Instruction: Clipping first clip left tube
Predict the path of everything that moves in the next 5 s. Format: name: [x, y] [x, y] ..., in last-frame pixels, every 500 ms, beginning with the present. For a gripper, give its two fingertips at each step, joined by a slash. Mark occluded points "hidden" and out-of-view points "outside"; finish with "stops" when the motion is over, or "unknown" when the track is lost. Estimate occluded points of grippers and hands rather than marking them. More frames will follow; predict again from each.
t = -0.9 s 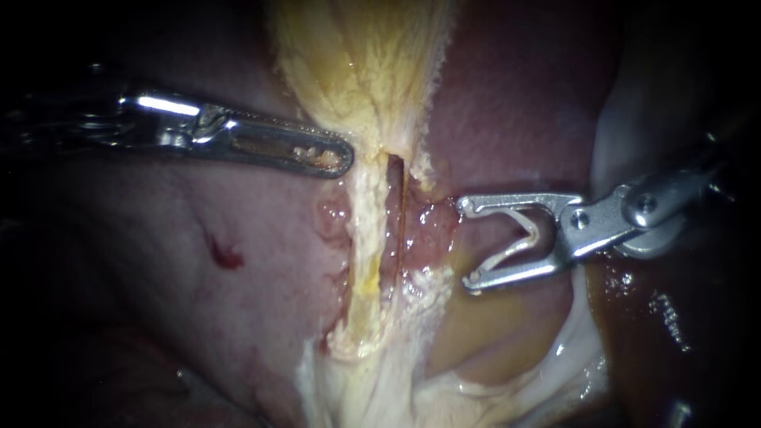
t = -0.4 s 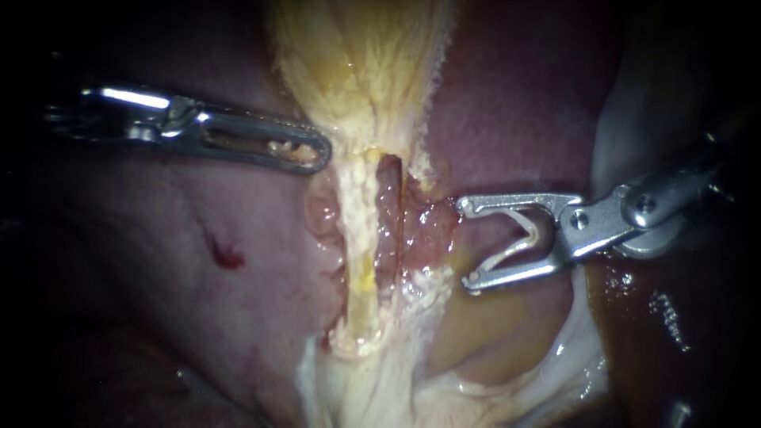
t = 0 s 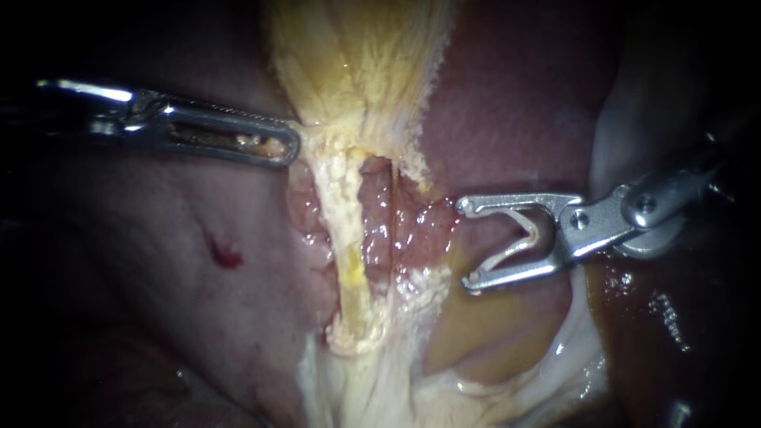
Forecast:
white surgical clip: [507, 239] [466, 253] [416, 275] [410, 272] [399, 276] [373, 294] [352, 309] [348, 319] [346, 329] stops
pale yellow duct tube: [346, 243] [346, 243] [346, 243] [346, 243] [346, 243] [342, 244] [337, 245] [335, 246] stops
left gripper: [298, 139]/[296, 151] [297, 136]/[295, 147] [297, 134]/[295, 146] [297, 134]/[295, 146] [298, 134]/[295, 146] [301, 134]/[298, 146] [304, 132]/[301, 144] [304, 130]/[301, 142] [302, 129]/[300, 141] stops
right gripper: [459, 206]/[465, 287] [420, 221]/[424, 301] [372, 245]/[375, 320] [370, 243]/[372, 313] [361, 247]/[361, 316] [329, 267]/[334, 333] [301, 285]/[312, 350] [295, 296]/[309, 364] [294, 307]/[307, 377] stops

